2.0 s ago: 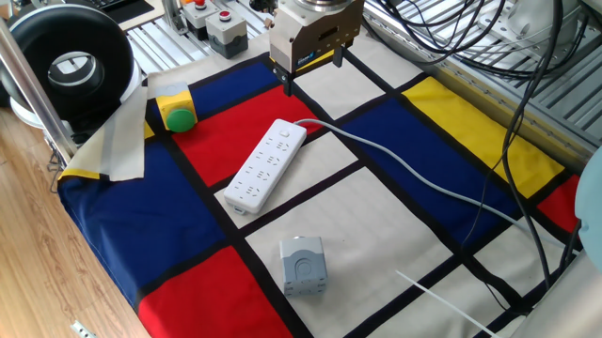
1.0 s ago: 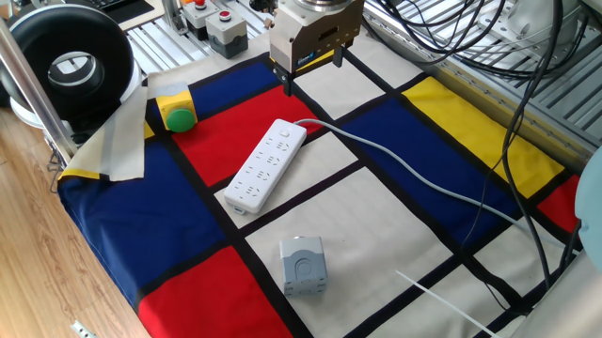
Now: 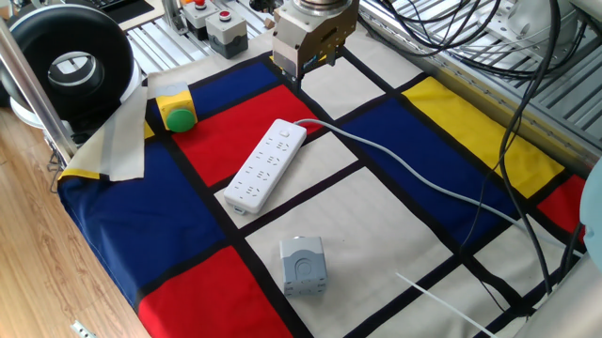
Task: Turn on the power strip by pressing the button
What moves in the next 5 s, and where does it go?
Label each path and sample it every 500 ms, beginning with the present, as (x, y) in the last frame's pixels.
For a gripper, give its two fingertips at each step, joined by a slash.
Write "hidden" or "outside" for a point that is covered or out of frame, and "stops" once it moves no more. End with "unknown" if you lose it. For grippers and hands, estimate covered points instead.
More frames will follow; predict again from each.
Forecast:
robot gripper: (296, 89)/(332, 65) (303, 86)/(324, 70) (307, 83)/(316, 76) (307, 83)/(313, 79) (305, 84)/(311, 80) (303, 87)/(308, 83) (296, 91)/(302, 87) (290, 97)/(294, 94) (294, 99)/(299, 96) (304, 100)/(309, 97) (306, 100)/(311, 97)

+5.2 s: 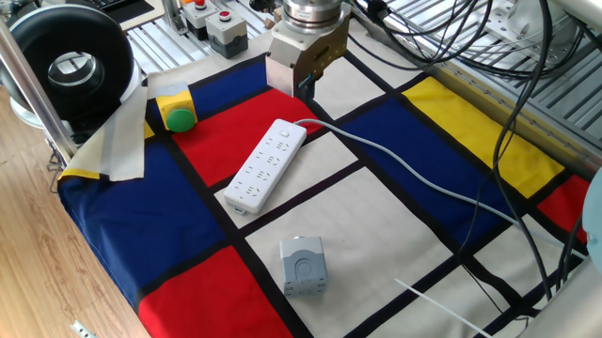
robot gripper: (308, 100)/(311, 98) (311, 100)/(315, 98) (310, 103)/(314, 100) (304, 98)/(307, 96) (293, 94)/(297, 91) (282, 93)/(285, 91) (275, 96)/(279, 93) (273, 101)/(277, 98) (274, 108)/(278, 105) (275, 111)/(279, 109) (276, 116)/(280, 113)

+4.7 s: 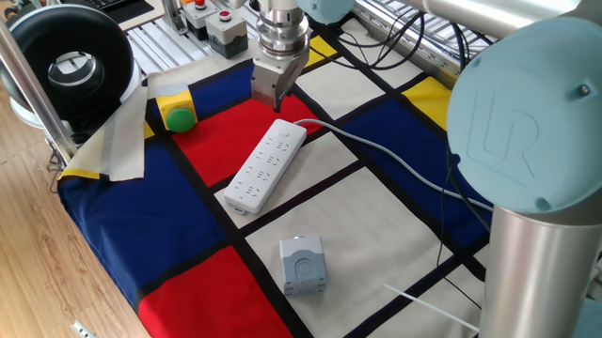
robot gripper: (276, 112)/(279, 109) (277, 119)/(280, 117) (278, 124)/(281, 121) (279, 125)/(282, 122) (275, 125)/(278, 122) (274, 123)/(277, 120) (272, 122)/(275, 119) (268, 119)/(272, 116) stops

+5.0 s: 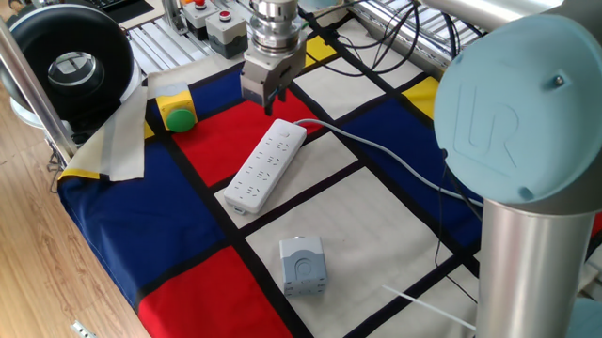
robot gripper: (267, 115)/(271, 113) (277, 123)/(279, 120) (277, 130)/(279, 127) (285, 131)/(288, 128) (288, 133)/(291, 131) (289, 133)/(291, 131) (287, 133)/(290, 130) (285, 132)/(287, 129) stops

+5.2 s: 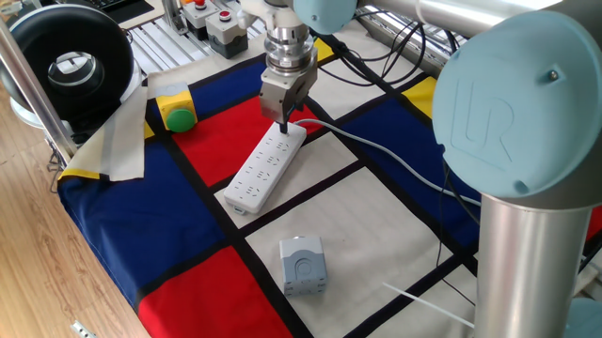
robot gripper: (282, 133)/(285, 131) (282, 133)/(285, 131) (282, 134)/(285, 131) (282, 134)/(285, 131) (282, 135)/(285, 132) (282, 135)/(285, 132) (282, 135)/(285, 132) (283, 135)/(286, 132) (283, 133)/(286, 130) (282, 127)/(285, 124) (280, 121)/(283, 118)

